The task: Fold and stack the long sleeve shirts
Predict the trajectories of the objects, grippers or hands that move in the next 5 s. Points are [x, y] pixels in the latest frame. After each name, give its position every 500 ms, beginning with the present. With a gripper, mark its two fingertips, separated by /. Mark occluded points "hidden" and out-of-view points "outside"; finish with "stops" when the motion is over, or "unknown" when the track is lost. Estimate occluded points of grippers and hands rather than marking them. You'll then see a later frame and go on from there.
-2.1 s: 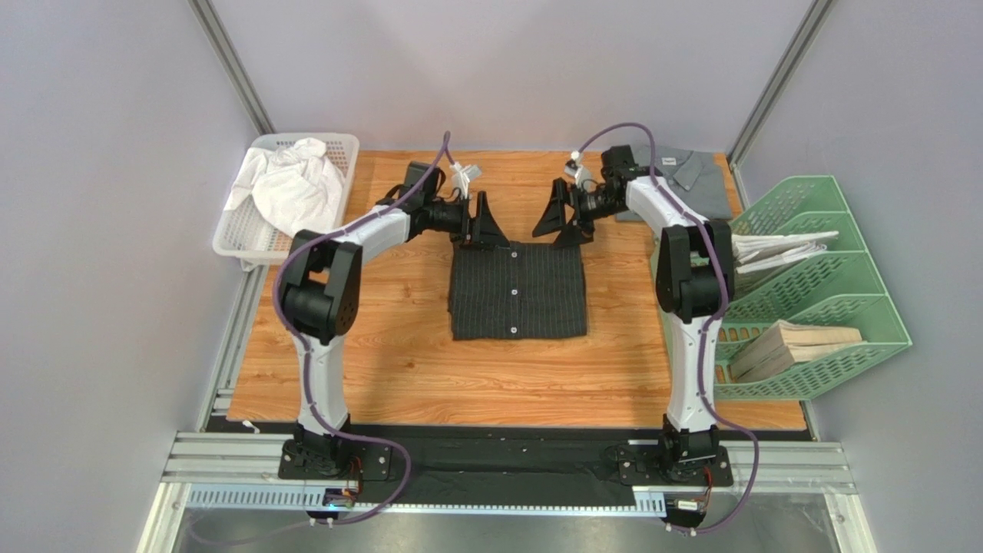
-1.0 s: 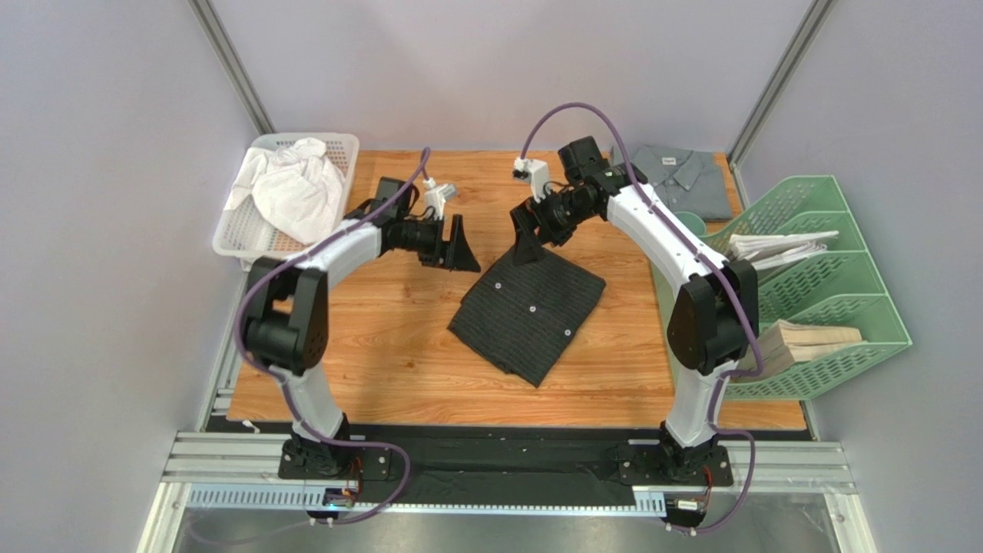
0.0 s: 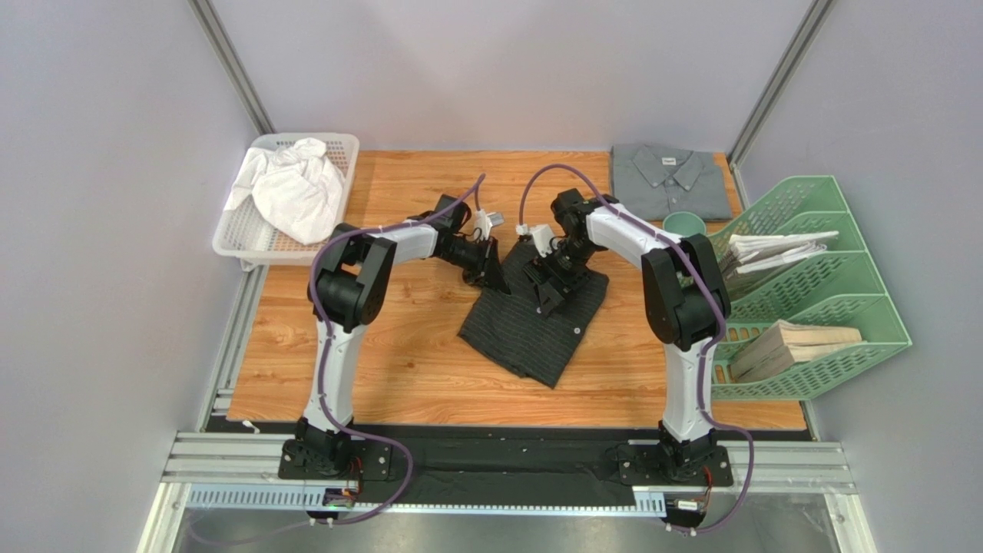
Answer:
dark pinstriped shirt: [533, 313] [478, 230] [499, 193] [473, 283] [475, 293] [481, 292] [510, 280] [521, 281] [514, 294] [508, 301] [509, 319]
robot's left gripper: [509, 293]/[509, 293] [477, 217]/[477, 217] [467, 196]/[467, 196] [482, 315]/[481, 339] [465, 360]/[463, 369] [438, 326]/[438, 326] [423, 236]/[433, 242] [468, 310]/[478, 309] [453, 262]/[464, 261] [447, 282]/[454, 283] [448, 288]/[453, 288]
robot's right gripper: [546, 316]/[567, 300] [566, 289]/[593, 286] [572, 287]/[599, 289] [580, 276]/[606, 277] [503, 239]/[516, 230] [522, 291]/[529, 287] [497, 285]/[506, 277] [558, 290]/[566, 284] [498, 350]/[507, 345] [555, 261]/[567, 255] [562, 335]/[572, 331]

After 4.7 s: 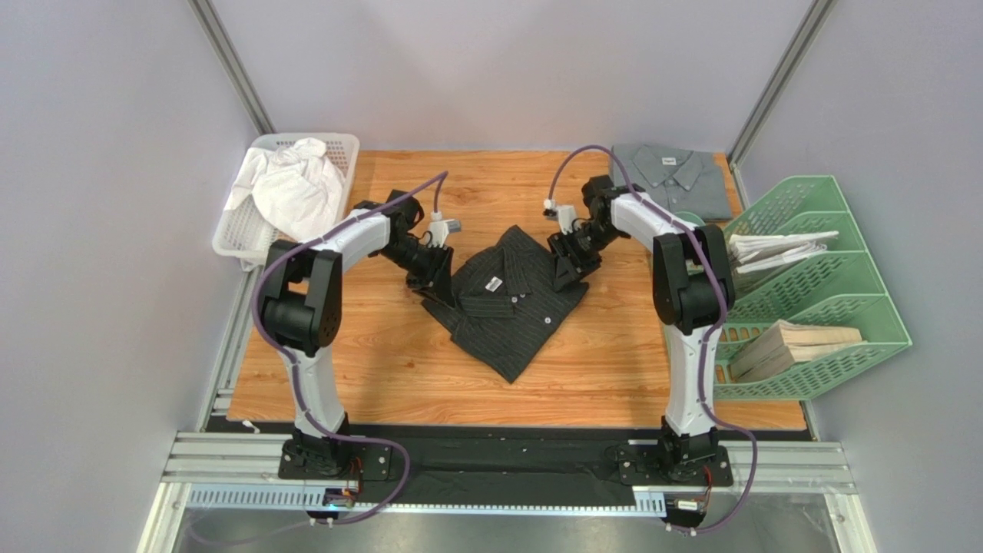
dark pinstriped shirt: [507, 303] [510, 323] [510, 324] [510, 324] [510, 325] [510, 327] [510, 327] [516, 325] [520, 321] stops
robot's left gripper: [449, 306]/[455, 306] [440, 273]/[447, 275] [444, 283]/[451, 290] [447, 304]/[454, 312] [450, 317]/[450, 317] [446, 307]/[450, 311] [446, 314]/[447, 314] [448, 305]/[448, 305] [454, 285]/[455, 285] [464, 304]/[469, 309] [468, 315]/[468, 315]
robot's right gripper: [557, 291]/[568, 286] [559, 357]/[571, 352] [559, 292]/[575, 285] [556, 301]/[568, 295] [565, 304]/[565, 304] [566, 298]/[566, 298] [566, 300]/[566, 300] [570, 297]/[570, 297] [573, 284]/[573, 284] stops

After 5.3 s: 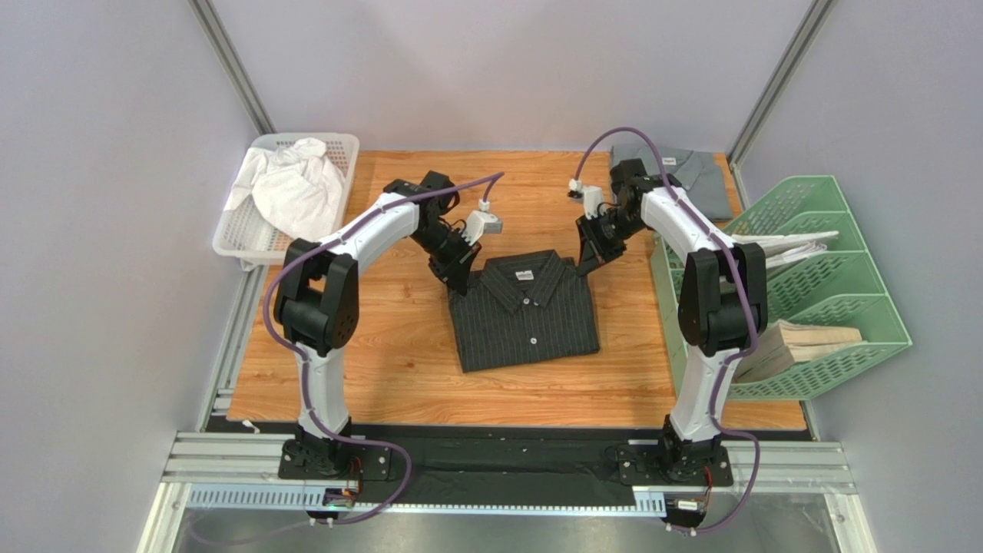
dark pinstriped shirt: [524, 312] [514, 303] [509, 299] [510, 300] [509, 296] [508, 293] [506, 288] [501, 281] [515, 266] [555, 218] [605, 177]
robot's left gripper: [466, 295]/[466, 295] [459, 291]/[459, 291] [447, 264]/[457, 273] [486, 342]/[493, 340] [475, 290]/[484, 303] [549, 336]/[547, 354] [547, 325]/[547, 325] [552, 308]/[552, 308] [544, 290]/[547, 306] [488, 270]/[503, 299] [472, 286]/[488, 315]
robot's right gripper: [581, 273]/[581, 273] [571, 280]/[571, 280] [564, 253]/[578, 250] [534, 339]/[541, 342] [558, 292]/[571, 296] [580, 297]/[599, 307] [564, 302]/[590, 323] [538, 280]/[557, 300] [549, 264]/[549, 264] [584, 192]/[584, 192] [625, 148]/[625, 148]

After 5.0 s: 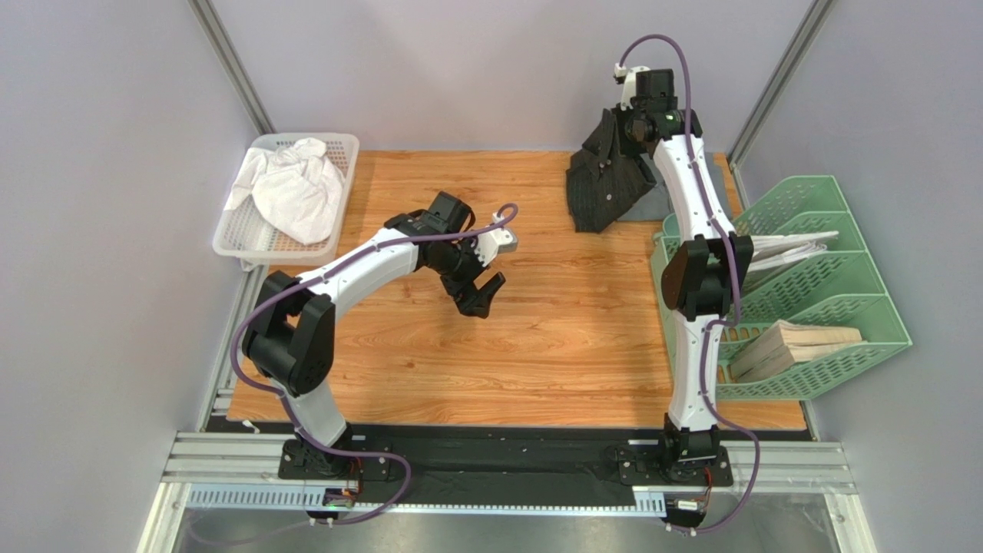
dark pinstriped shirt: [610, 174] [630, 166] [637, 154] [652, 160] [670, 175] [671, 178] [693, 175] [694, 175] [694, 175] [690, 173] [685, 172]
robot's left gripper: [472, 286]/[487, 315] [468, 289]/[484, 317] [465, 289]/[480, 318] [462, 289]/[477, 318] [455, 282]/[472, 309] [447, 279]/[467, 301] [443, 279]/[464, 302] [439, 283]/[461, 305] [438, 284]/[460, 306] [438, 286]/[460, 308] [436, 251]/[460, 270]
robot's right gripper: [627, 148]/[627, 148] [646, 136]/[646, 136] [658, 124]/[658, 124] [680, 134]/[680, 134] [706, 134]/[745, 132] [678, 145]/[708, 142] [628, 202]/[645, 195] [635, 205]/[648, 198] [646, 186]/[646, 186] [641, 175]/[643, 174] [606, 165]/[643, 156]

